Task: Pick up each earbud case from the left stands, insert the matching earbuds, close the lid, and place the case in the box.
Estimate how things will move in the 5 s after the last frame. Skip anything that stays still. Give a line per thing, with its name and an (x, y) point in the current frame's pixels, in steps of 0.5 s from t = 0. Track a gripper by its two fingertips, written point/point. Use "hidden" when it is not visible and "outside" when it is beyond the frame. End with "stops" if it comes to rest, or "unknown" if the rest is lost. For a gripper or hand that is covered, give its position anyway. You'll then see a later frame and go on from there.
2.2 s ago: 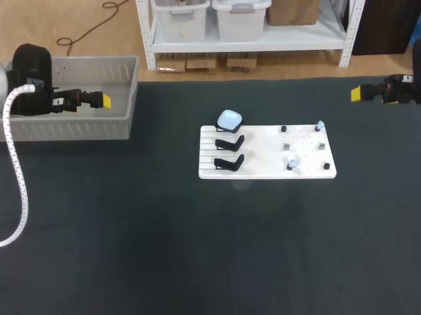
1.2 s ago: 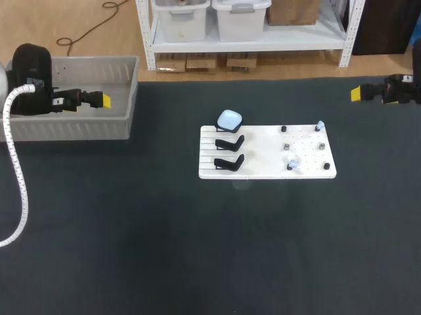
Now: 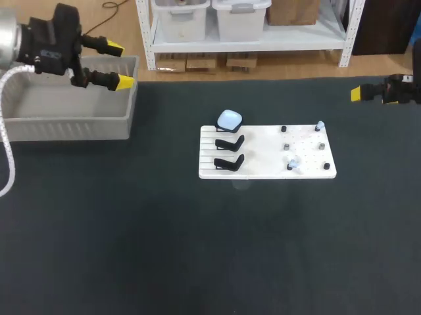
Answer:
robot's left gripper: (123, 53)/(132, 81) (155, 66)/(157, 92) (179, 85)/(176, 110) (194, 93)/(193, 118) (202, 99)/(200, 124) (210, 109)/(206, 131) (216, 110)/(214, 127) (222, 112)/(219, 127) (226, 113)/(224, 127) (228, 115)/(226, 127) (229, 116)/(227, 126)

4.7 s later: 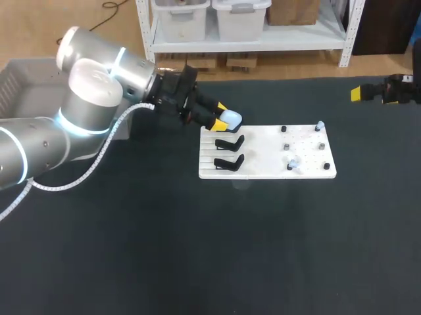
light blue earbud case: (230, 120) (230, 120) (230, 118) (226, 109) (218, 99) (211, 88) (209, 90) (210, 96) (210, 100) (212, 101) (213, 102)
robot's left gripper: (228, 115)/(226, 126) (229, 116)/(228, 127) (230, 119)/(229, 126) (227, 105)/(226, 111) (217, 82)/(215, 90) (209, 83)/(208, 90) (211, 89)/(211, 96) (211, 95)/(211, 103) (212, 100)/(212, 107) stops
robot's right gripper: (354, 98)/(383, 100) (354, 98)/(383, 100) (354, 98)/(383, 100) (354, 98)/(383, 100) (354, 98)/(383, 100) (354, 98)/(383, 100) (337, 100)/(366, 98) (298, 108)/(326, 99) (261, 116)/(292, 103) (242, 118)/(272, 104) (218, 116)/(249, 102)

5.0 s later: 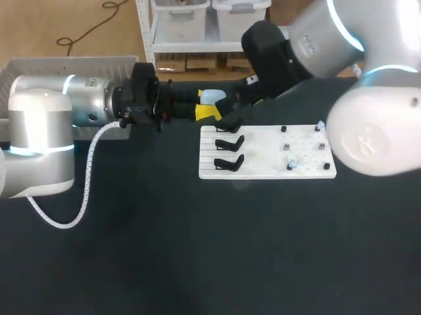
robot's right gripper: (218, 116)/(249, 102) (216, 111)/(247, 101) (217, 110)/(249, 101) (216, 108)/(248, 99) (217, 100)/(250, 91) (214, 108)/(247, 98) (216, 105)/(248, 97) (217, 86)/(250, 77) (266, 92)/(298, 74) (302, 113)/(335, 91) (312, 128)/(342, 106)

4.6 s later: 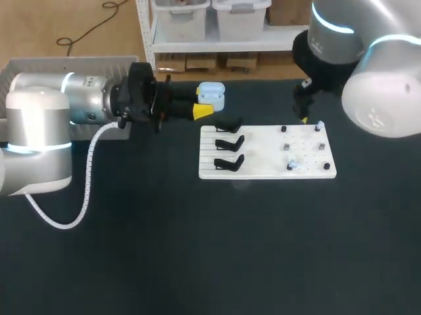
light blue earbud: (320, 125) (320, 125) (320, 125) (320, 125) hidden hidden hidden hidden hidden (282, 106) (269, 98)
robot's right gripper: (305, 119)/(338, 97) (313, 127)/(342, 106) (318, 127)/(334, 115) (318, 130)/(330, 121) (317, 130)/(329, 122) (319, 130)/(328, 123) (319, 130)/(326, 125) (319, 129)/(324, 125) (317, 122)/(323, 118) (282, 111)/(290, 108) (271, 104)/(279, 101)

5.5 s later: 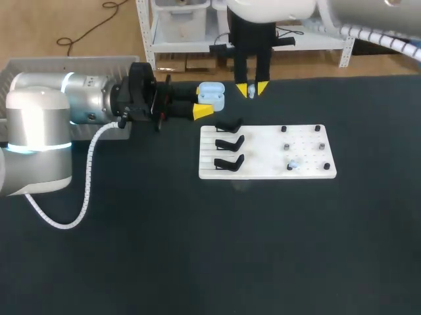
light blue earbud: (251, 91) (241, 85) (235, 86) (225, 86) (221, 88) (216, 90) (215, 92) (215, 93) (217, 95) (218, 97) (219, 99)
robot's right gripper: (249, 95)/(258, 94) (238, 88)/(247, 88) (232, 89)/(241, 90) (223, 88)/(231, 89) (218, 90)/(226, 92) (214, 91)/(222, 93) (213, 94)/(221, 96) (214, 97)/(221, 99) (217, 96)/(224, 98) (216, 99)/(224, 101) (200, 91)/(237, 98)

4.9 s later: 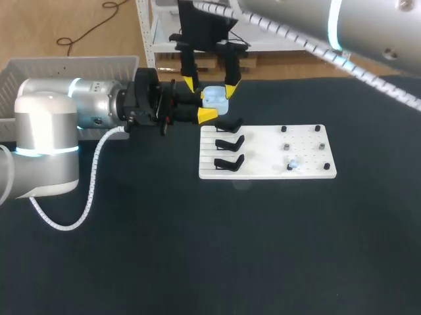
robot's right gripper: (199, 91)/(229, 98) (226, 115)/(267, 118) (266, 127)/(300, 132) (284, 143)/(306, 150) (292, 156)/(312, 162) (289, 163)/(308, 165) (289, 165)/(306, 167) (288, 165)/(302, 167) (289, 165)/(300, 167) (291, 166)/(298, 168) (293, 160)/(301, 161)

